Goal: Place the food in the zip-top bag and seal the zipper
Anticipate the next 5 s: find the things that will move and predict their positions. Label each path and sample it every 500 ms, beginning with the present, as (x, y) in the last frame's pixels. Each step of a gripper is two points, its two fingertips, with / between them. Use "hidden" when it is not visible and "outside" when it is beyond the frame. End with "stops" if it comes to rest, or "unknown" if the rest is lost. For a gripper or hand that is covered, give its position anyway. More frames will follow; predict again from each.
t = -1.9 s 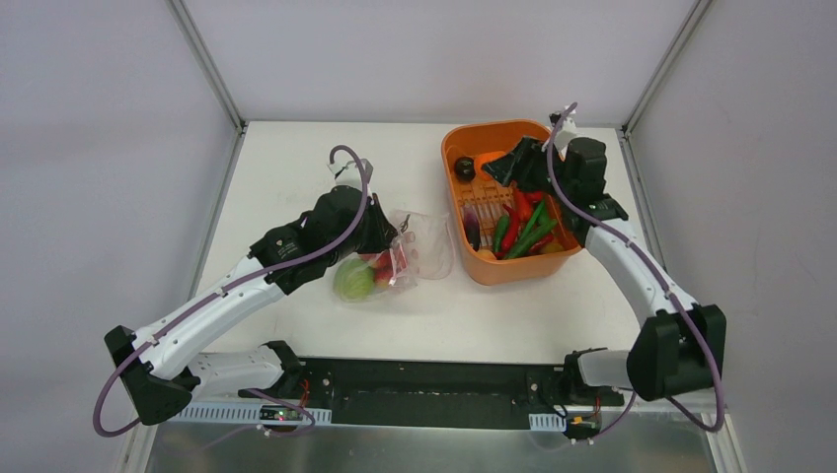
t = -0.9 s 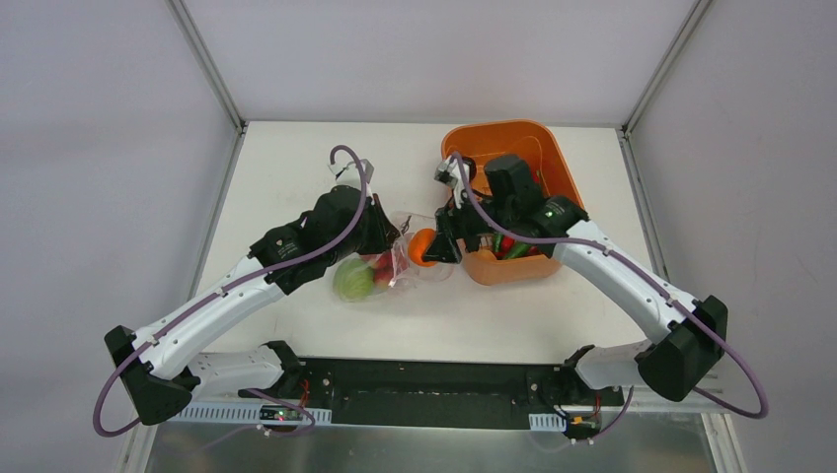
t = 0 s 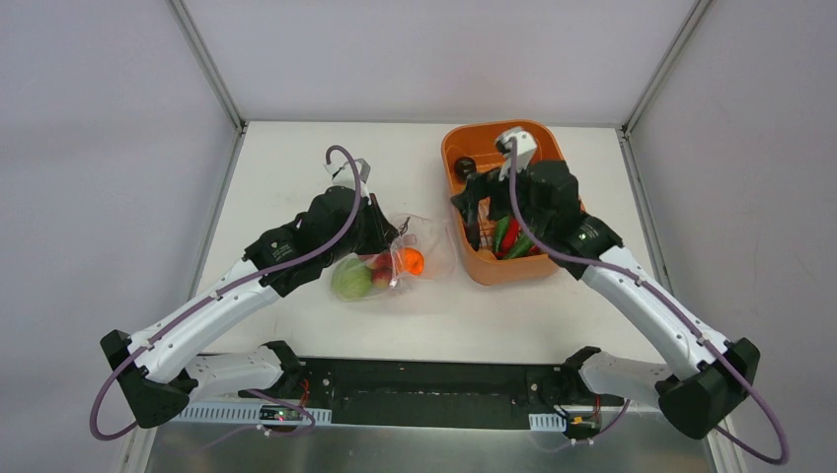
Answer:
dark round fruit: (464, 169) (464, 169) (464, 169) (464, 169) (467, 170) (467, 170) (474, 167) (482, 169) (467, 195) (435, 235) (419, 264)
robot's right gripper: (453, 197)/(487, 183) (478, 177)/(510, 184) (465, 164)/(490, 174) (458, 166)/(479, 174) (462, 162)/(474, 169) (460, 169)/(478, 177) (467, 173)/(484, 178) (486, 176)/(502, 181) (467, 196)/(476, 190) (432, 251)/(440, 236) (416, 254)/(432, 231)

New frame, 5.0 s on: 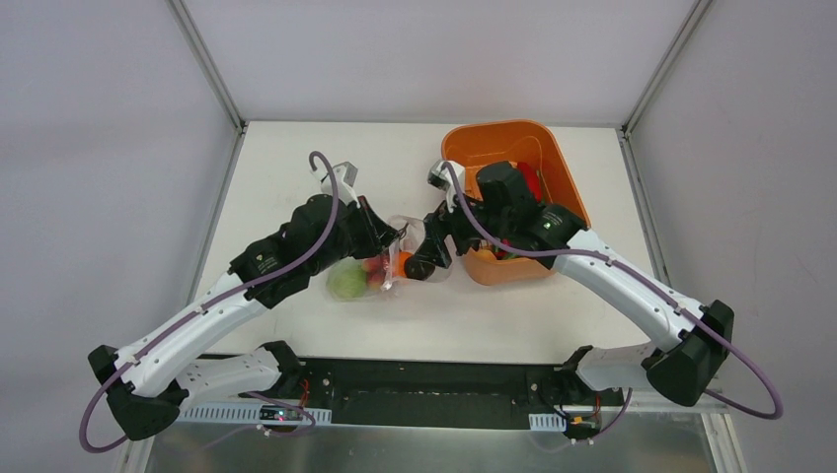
large red pepper: (531, 183) (531, 183) (531, 183) (527, 182) (517, 178) (502, 165) (482, 161) (448, 212) (427, 232) (407, 250) (388, 254)
orange-red carrot: hidden hidden (522, 201) (515, 203) (505, 208) (500, 196) (498, 191) stops
robot's left gripper: (398, 231)/(398, 231) (388, 232)/(388, 232) (389, 234)/(389, 234) (382, 235)/(382, 235) (382, 235)/(382, 235) (382, 236)/(382, 236) (384, 236)/(384, 236) (389, 236)/(389, 236) (377, 222)/(377, 222) (380, 223)/(381, 223) (387, 224)/(387, 224)
robot's right gripper: (416, 255)/(433, 232) (462, 189)/(495, 177) (509, 187)/(541, 191) (523, 178)/(544, 184) (512, 199)/(523, 201) (501, 182)/(512, 184) (485, 186)/(493, 186) (467, 226)/(469, 220) (451, 260)/(455, 250) (435, 263)/(442, 254) (413, 255)/(421, 245)

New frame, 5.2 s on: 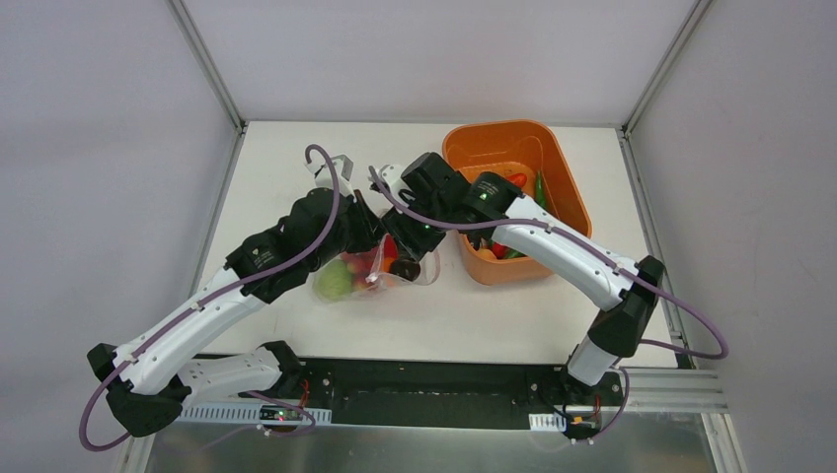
orange plastic basket: (513, 201) (513, 201) (513, 201) (513, 201) (496, 234) (493, 242) stops
large red pepper: (378, 256) (368, 264) (370, 268) (370, 268) (370, 267) (368, 266) (363, 265) (363, 266) (369, 268) stops
purple eggplant: (471, 225) hidden (471, 225) (471, 225) (455, 254) (452, 261) (452, 261) (452, 261) (456, 259) (466, 250) (471, 235)
long red chili: (506, 234) (506, 234) (506, 234) (506, 234) (492, 259) (490, 266) (490, 266) (490, 266) (491, 263) (493, 255) (492, 247)
orange-red carrot: (500, 186) (500, 186) (500, 186) (500, 186) (487, 212) (483, 218) (481, 218) (481, 218) hidden hidden hidden
robot's left gripper: (388, 224)/(388, 224) (381, 227)/(381, 227) (379, 229)/(379, 229) (373, 230)/(373, 230) (368, 229)/(368, 229) (361, 229)/(361, 229) (342, 230)/(343, 230) (341, 232)/(341, 232) (348, 239)/(348, 239) stops
robot's right gripper: (401, 256)/(414, 241) (402, 256)/(415, 236) (479, 180)/(510, 175) (463, 230)/(490, 230) (439, 317)/(455, 303) (449, 292)/(475, 273) (482, 247)/(516, 249) (459, 261)/(491, 261) (440, 247)/(466, 243) (458, 236)/(466, 235) (466, 216)/(478, 216)

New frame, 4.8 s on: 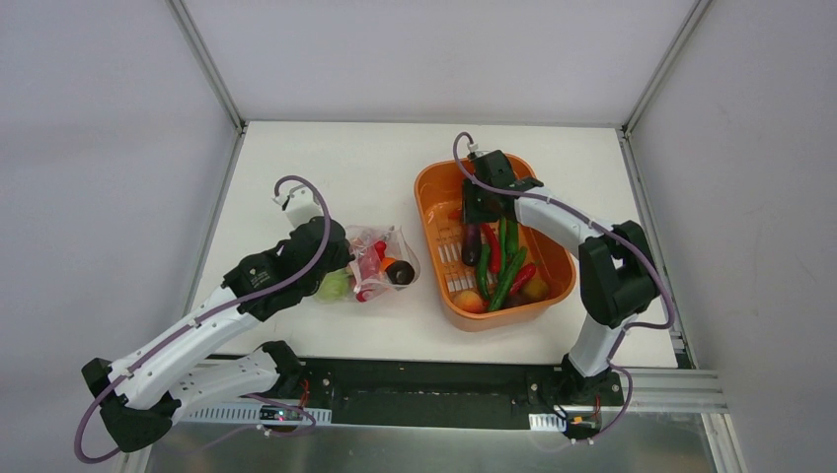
dark round fruit: (400, 272) (402, 277) (402, 283) (402, 286) (402, 289) (400, 282) (403, 282) (402, 281) (399, 280) hidden hidden
purple eggplant: (471, 235) (471, 235) (471, 235) (472, 226) (476, 205) (457, 214) (429, 235) (405, 252) (393, 262) stops
robot's left gripper: (346, 240)/(346, 240) (349, 242)/(349, 242) (357, 248)/(357, 248) (361, 251)/(361, 251) (363, 253)/(363, 253) (372, 235)/(372, 235) (381, 234)/(381, 234) (385, 238)/(385, 238) (370, 238)/(370, 238) stops
robot's right gripper: (464, 219)/(472, 219) (457, 217)/(484, 217) (461, 235)/(484, 236) (466, 241)/(478, 242) (473, 216)/(484, 218) (476, 203)/(485, 205) (432, 252)/(440, 250) (408, 270)/(417, 262) (394, 280)/(402, 269) (386, 284)/(394, 273) (392, 283)/(402, 273)

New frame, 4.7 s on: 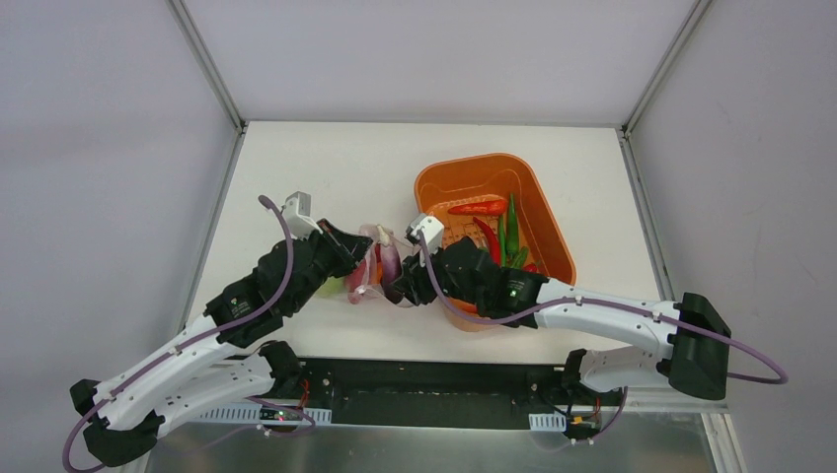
purple eggplant: (390, 265) (386, 265) (390, 245) (389, 260) (383, 275) (377, 280) (376, 281) (373, 283) (369, 286) (365, 285) (360, 285)
robot's right gripper: (392, 283)/(401, 274) (376, 280)/(391, 270) (378, 255)/(391, 250) (366, 272)/(383, 264) (379, 259)/(400, 245) (394, 279)/(412, 267) (400, 292)/(410, 284) (401, 291)/(409, 283) (393, 294)/(395, 292) (378, 287)/(380, 286) (368, 283)/(371, 282)

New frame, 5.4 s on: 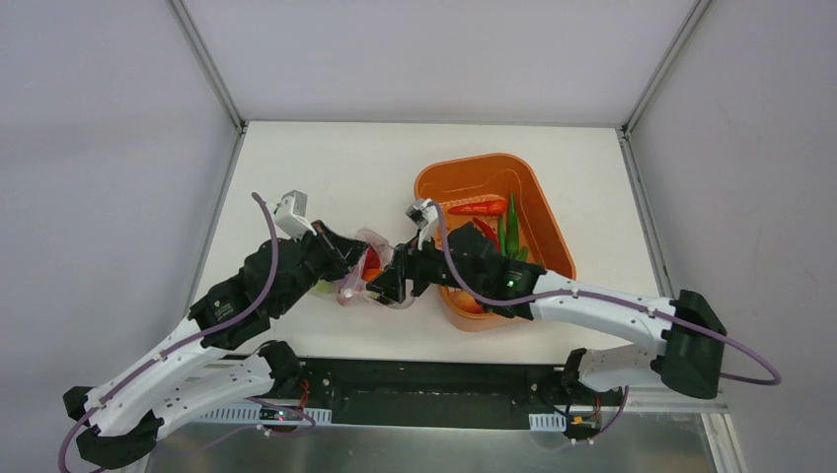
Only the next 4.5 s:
clear zip-top bag: (365, 269) (362, 268) (354, 259) (354, 249) (354, 247) (356, 248) (357, 248) (358, 248) stops
bright orange fruit: (374, 280) (373, 280) (373, 275) (373, 264) (371, 263) (373, 264) (373, 264) (374, 264) (377, 264) (381, 264)
dark round fruit: (387, 291) (383, 290) (381, 280) (383, 265) (383, 264) (384, 265) (385, 265) (386, 265) (390, 265) (394, 266)
purple eggplant: (356, 285) (348, 279) (338, 269) (336, 262) (335, 261) (336, 263) (337, 263) (339, 263) (344, 264) (348, 263)
long red chili: (490, 244) (490, 244) (490, 244) (490, 244) (490, 244) (490, 246) (486, 241) (477, 231) (464, 216) (422, 230)
robot's left gripper: (367, 242)/(367, 242) (354, 236)/(354, 236) (348, 217)/(348, 217) (338, 205)/(338, 205) (342, 206)/(342, 206) (345, 208)/(345, 208) (349, 206)/(349, 206) (352, 207)/(352, 207) (359, 207)/(359, 207) (364, 208)/(364, 208)
robot's right gripper: (367, 285)/(383, 272) (420, 241)/(443, 232) (481, 201)/(511, 209) (475, 203)/(502, 212) (478, 220)/(495, 220) (480, 232)/(491, 230) (477, 233)/(482, 232) (471, 215)/(475, 214) (463, 182)/(465, 181) (408, 213)/(410, 210)

